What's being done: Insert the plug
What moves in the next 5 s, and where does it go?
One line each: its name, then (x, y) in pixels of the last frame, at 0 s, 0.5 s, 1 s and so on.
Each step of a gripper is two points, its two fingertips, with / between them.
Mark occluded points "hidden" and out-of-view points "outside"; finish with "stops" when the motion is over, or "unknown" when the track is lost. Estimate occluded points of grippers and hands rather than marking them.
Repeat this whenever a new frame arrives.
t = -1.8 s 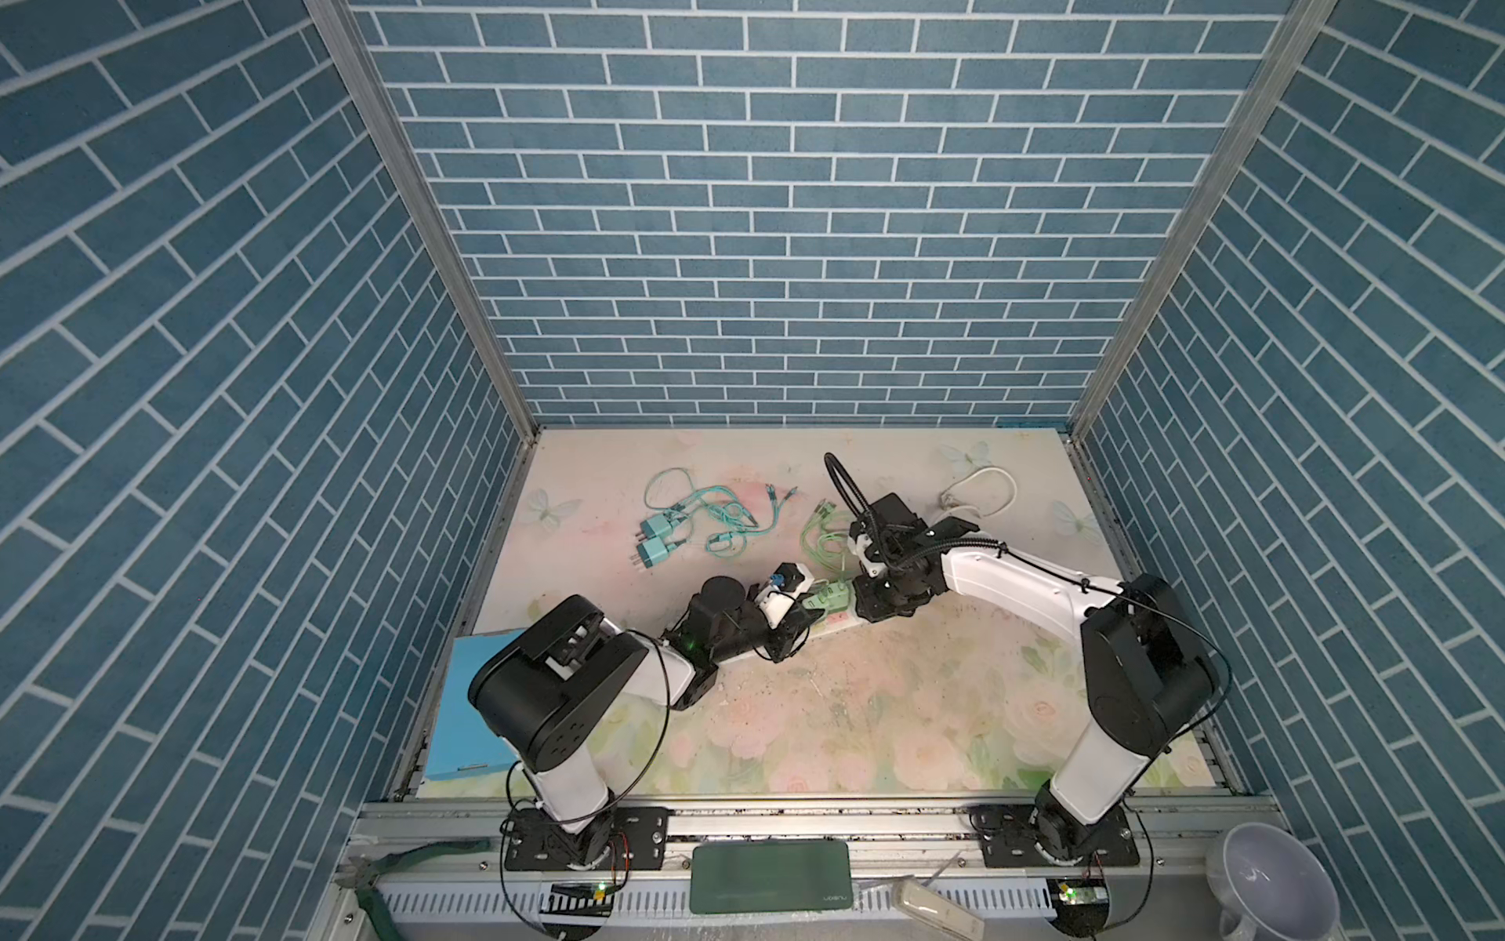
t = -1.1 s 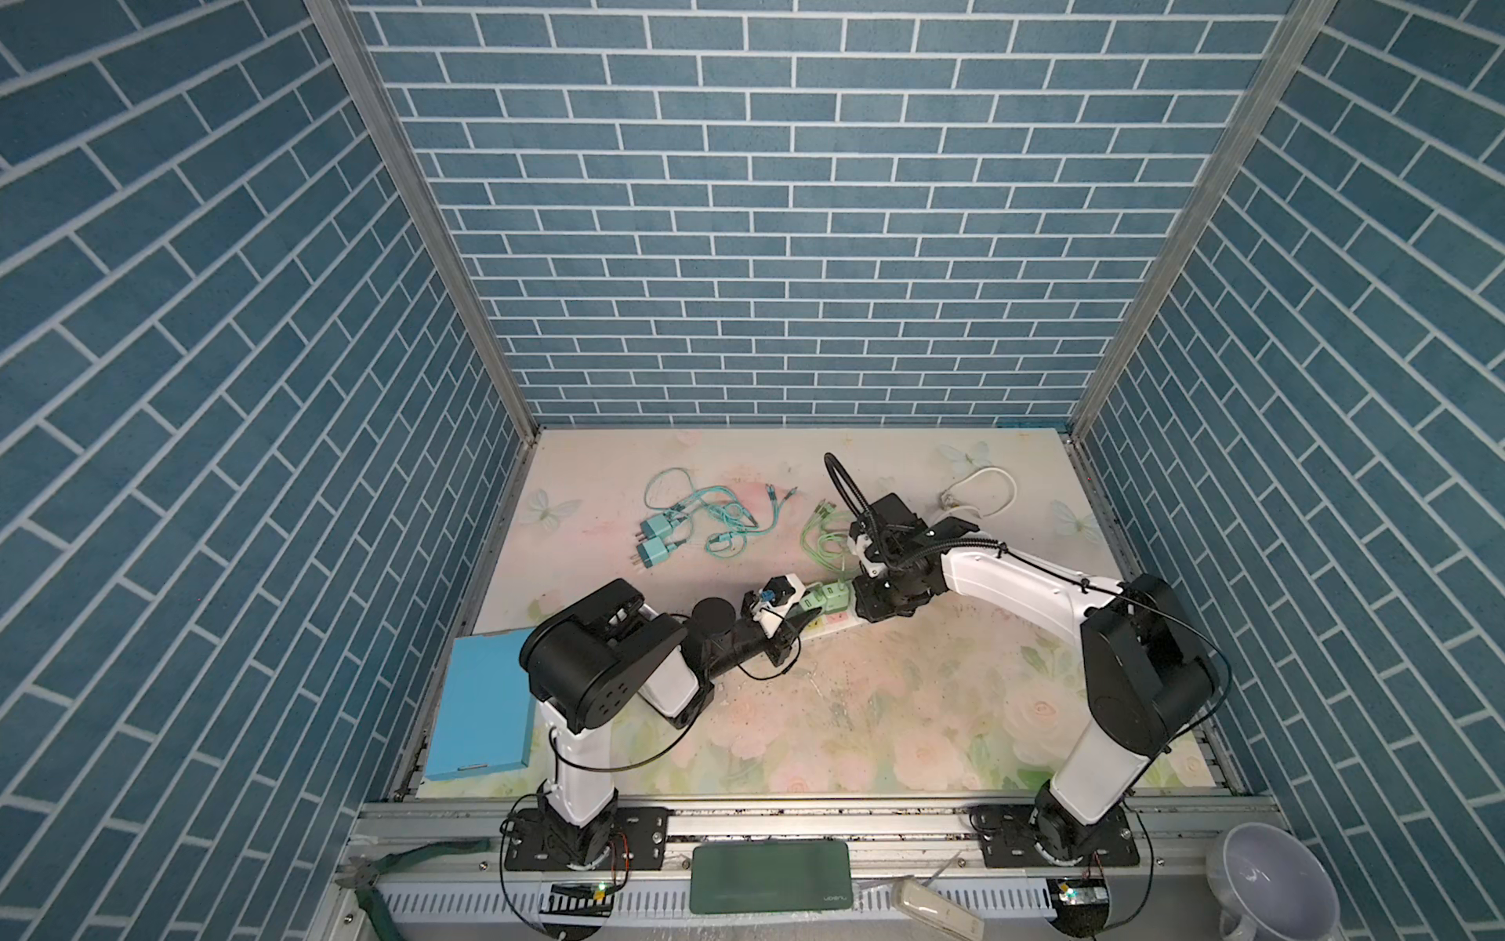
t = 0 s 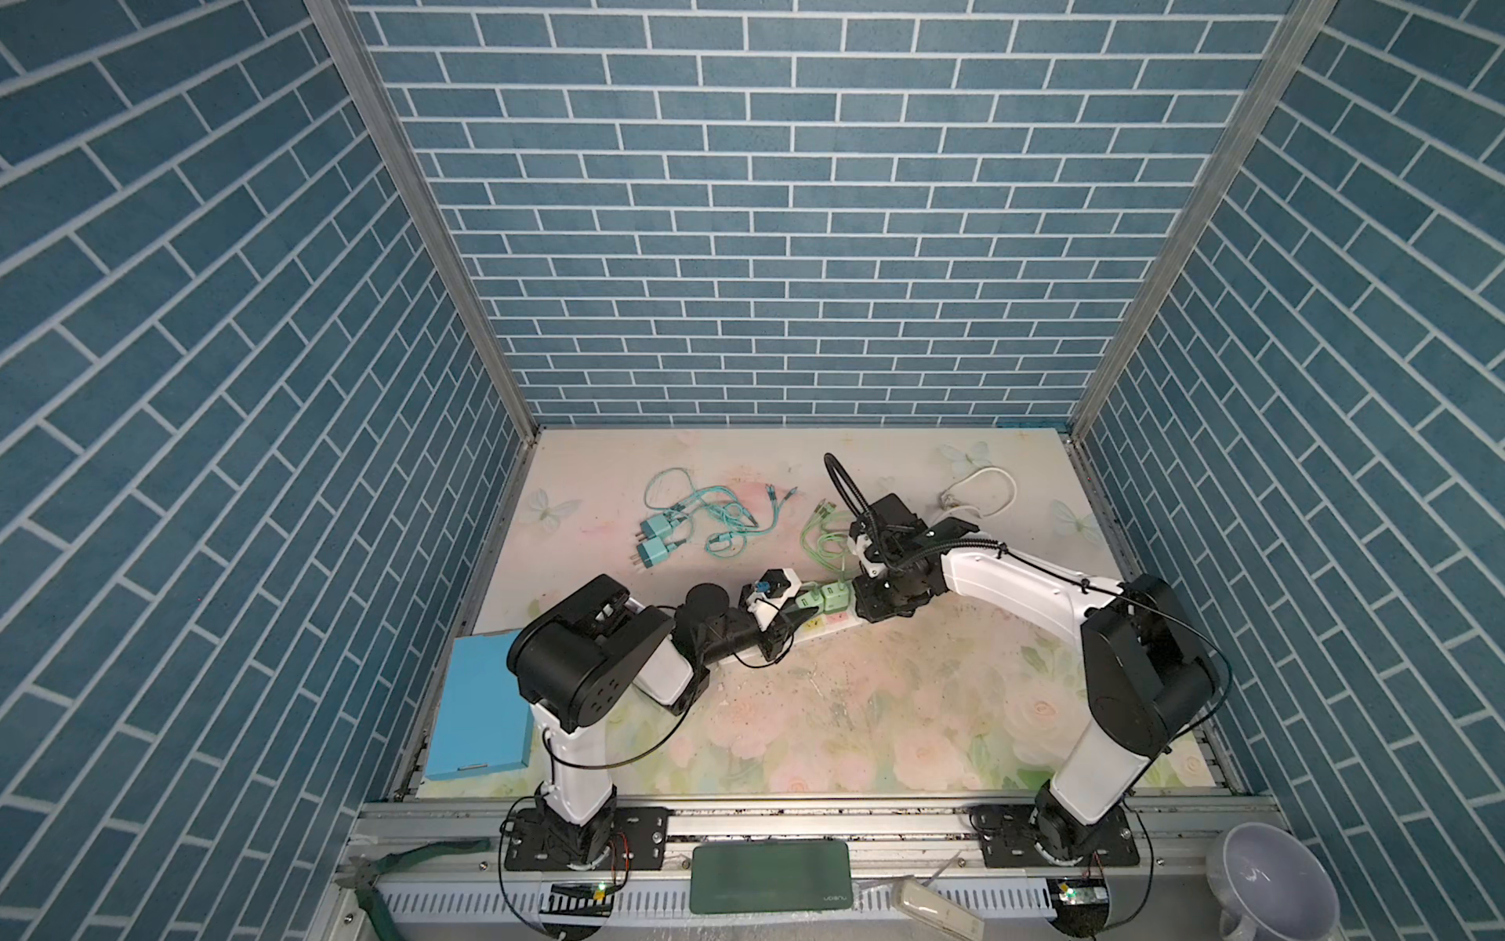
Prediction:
robot's left gripper: (808, 599)/(816, 612) (803, 603)/(810, 616) (809, 603)/(816, 616) (815, 603)/(822, 615) (815, 600)/(823, 613) (808, 602)/(819, 616) (793, 596)/(814, 619) (768, 597)/(798, 624) (717, 554)/(770, 579) (631, 516)/(688, 525) (650, 535)/(687, 551)
robot's right gripper: (859, 616)/(875, 611) (859, 617)/(875, 611) (858, 617)/(874, 612) (863, 615)/(879, 610) (860, 622)/(881, 615) (856, 626)/(882, 618) (856, 617)/(886, 609) (867, 596)/(898, 591) (872, 532)/(903, 532) (880, 498)/(909, 500) (884, 501)/(911, 504)

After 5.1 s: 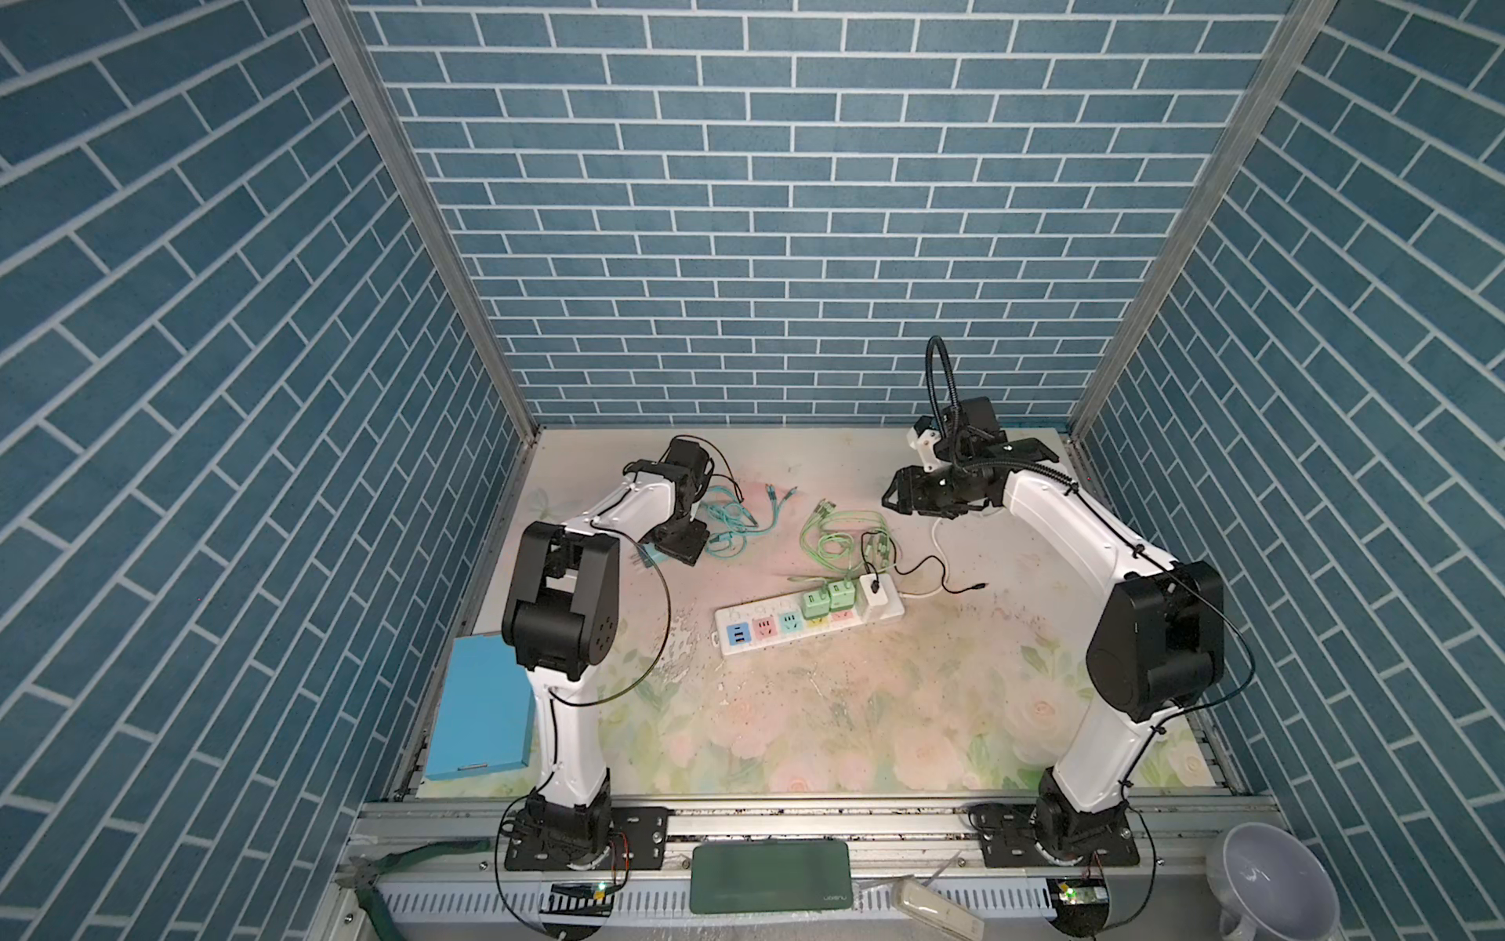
robot's left gripper: (651, 541)/(687, 557) (645, 543)/(679, 560) (647, 538)/(676, 553) (648, 550)/(673, 564) (652, 558)/(672, 568) (646, 567)/(675, 578) (641, 570)/(673, 581) (641, 571)/(671, 581) (647, 574)/(669, 581) (650, 566)/(673, 571) (726, 556)/(750, 564)
robot's right gripper: (885, 501)/(911, 504) (886, 502)/(912, 505) (887, 502)/(912, 505) (889, 502)/(915, 505) (899, 510)/(925, 513) (913, 521)/(940, 524) (915, 523)/(942, 526) (914, 524)/(942, 526) (916, 524)/(943, 527) (917, 528)/(944, 531) (915, 543)/(941, 546)

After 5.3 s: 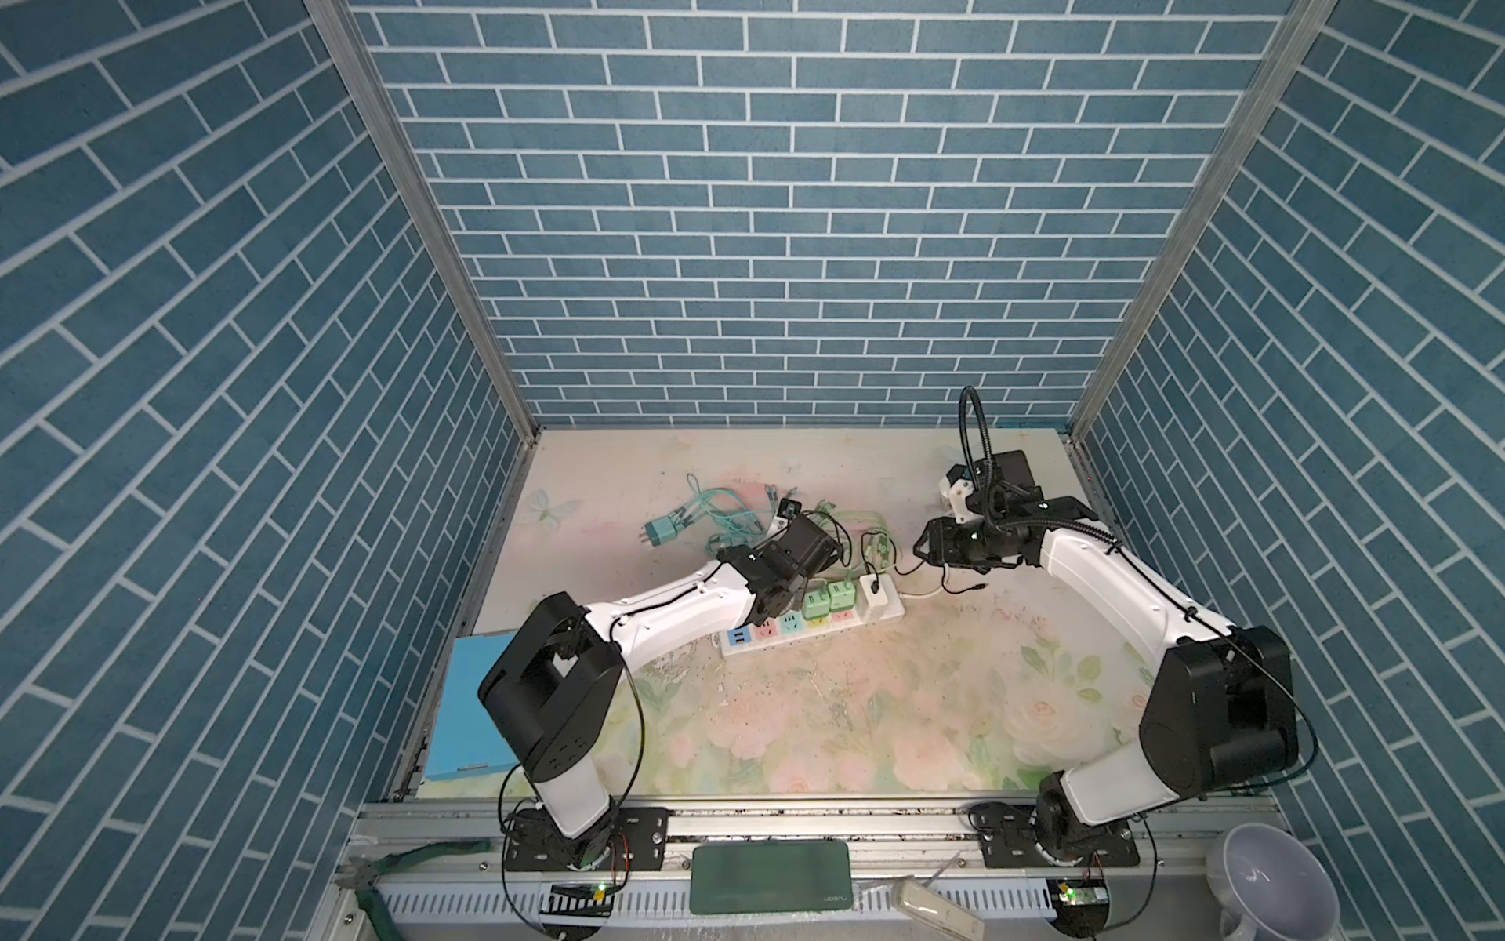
teal plug with cable: hidden hidden hidden hidden hidden hidden (771, 602) (802, 592) (823, 588) stops
robot's left gripper: (758, 567)/(782, 573) (756, 591)/(781, 594) (741, 608)/(766, 609) (751, 598)/(777, 597) (758, 597)/(783, 597) (759, 598)/(784, 598) (752, 599)/(778, 604) (786, 593)/(811, 604) (805, 581)/(829, 596) stops
robot's right gripper: (916, 549)/(943, 552) (914, 572)/(941, 578) (914, 570)/(941, 577) (906, 585)/(932, 595) (894, 592)/(916, 606) (868, 605)/(887, 617) (891, 563)/(916, 568) (833, 566)/(852, 565) (819, 572)/(837, 570) (837, 569)/(857, 565) (821, 593)/(840, 588)

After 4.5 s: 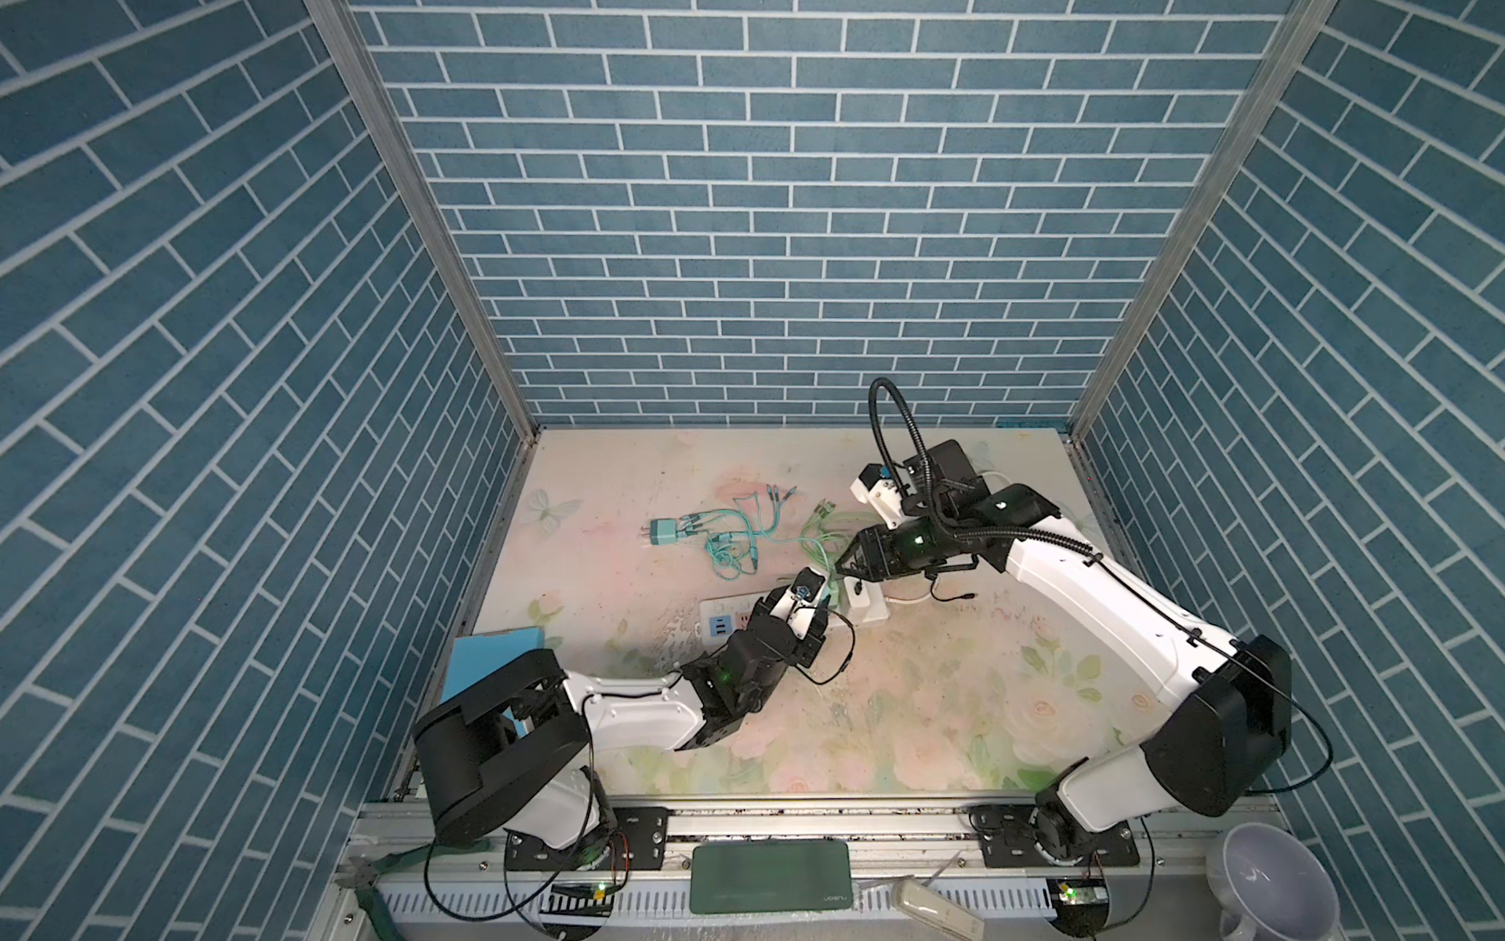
teal plug with cable: (825, 588) (828, 588) (830, 588) (830, 588) (830, 588) (828, 586) (821, 579) (794, 567) (770, 596) stops
robot's left gripper: (804, 583)/(827, 597) (810, 578)/(833, 594) (811, 583)/(834, 599) (813, 583)/(836, 599) (812, 582)/(835, 598) (812, 583)/(834, 600) (787, 567)/(831, 595) (676, 560)/(739, 574) (662, 584)/(723, 598) (646, 593)/(710, 605) (641, 598)/(706, 609)
robot's right gripper: (837, 569)/(857, 565) (821, 593)/(840, 588) (816, 601)/(835, 594) (813, 593)/(828, 586) (813, 599)/(829, 591) (816, 598)/(826, 592) (815, 579)/(826, 573) (789, 565)/(800, 558) (770, 601)/(776, 589) stops

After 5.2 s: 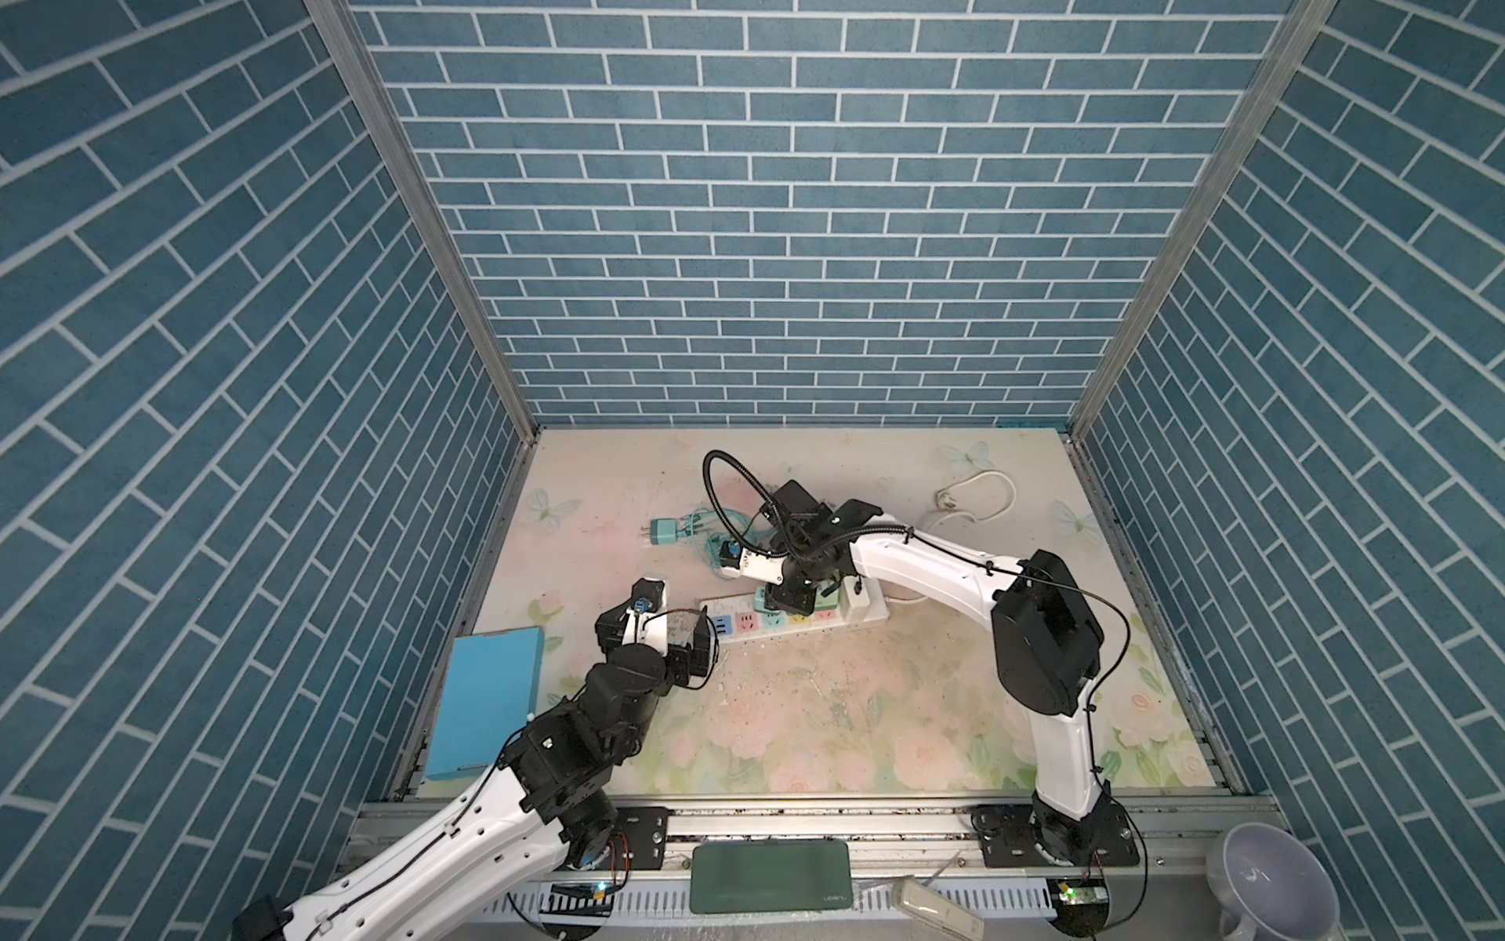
robot's left gripper: (640, 599)/(705, 610) (640, 600)/(705, 610) (638, 604)/(702, 614) (636, 606)/(700, 615) (633, 606)/(698, 614) (624, 607)/(690, 614) (615, 603)/(683, 609) (599, 596)/(669, 596) (590, 589)/(658, 582) (596, 582)/(663, 575) (612, 580)/(676, 577)

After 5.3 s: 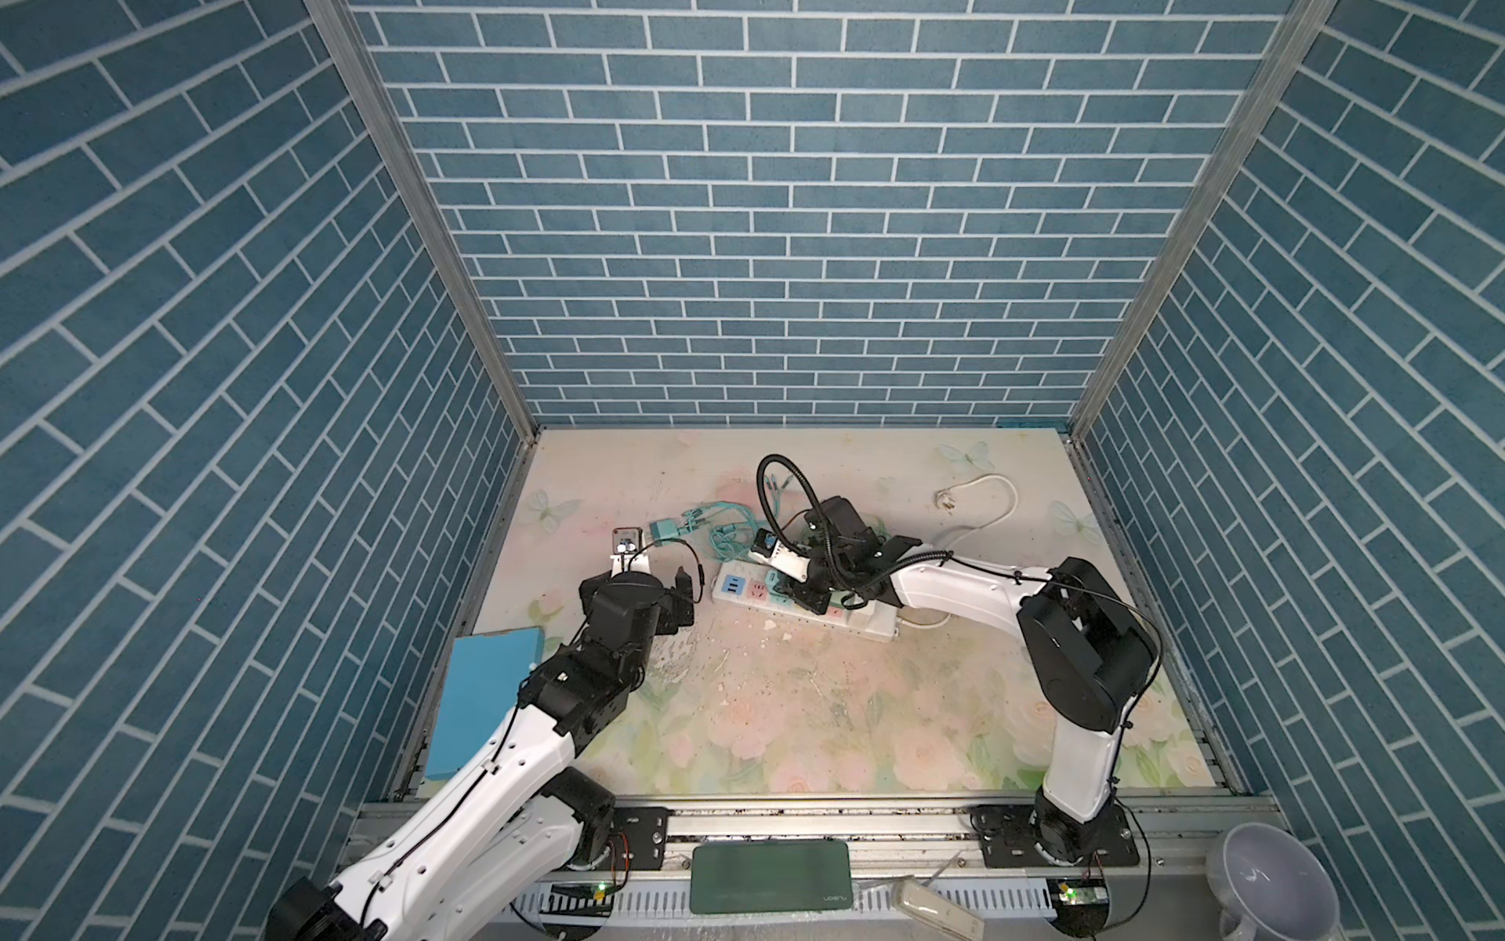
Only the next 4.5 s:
white power strip: (804, 600) (806, 598) (808, 598) (814, 599) (820, 599) (824, 600) (829, 606) (866, 637) (884, 650) (887, 652)
teal plug with cable: (783, 583) (783, 580) (784, 577) (792, 577) hidden hidden hidden (849, 635) hidden hidden
robot's left gripper: (616, 573)/(680, 571) (625, 571)/(689, 570) (627, 565)/(691, 565) (627, 561)/(691, 563) (638, 557)/(701, 563) (652, 542)/(712, 548) (660, 546)/(719, 554) (661, 550)/(720, 557) stops
robot's right gripper: (782, 594)/(787, 581) (781, 592)/(786, 579) (783, 588)/(790, 577) (790, 587)/(799, 577) (795, 584)/(805, 576) (796, 586)/(807, 577) (800, 590)/(812, 581) (821, 620)/(840, 606) (845, 644)/(866, 627) (845, 645)/(866, 624)

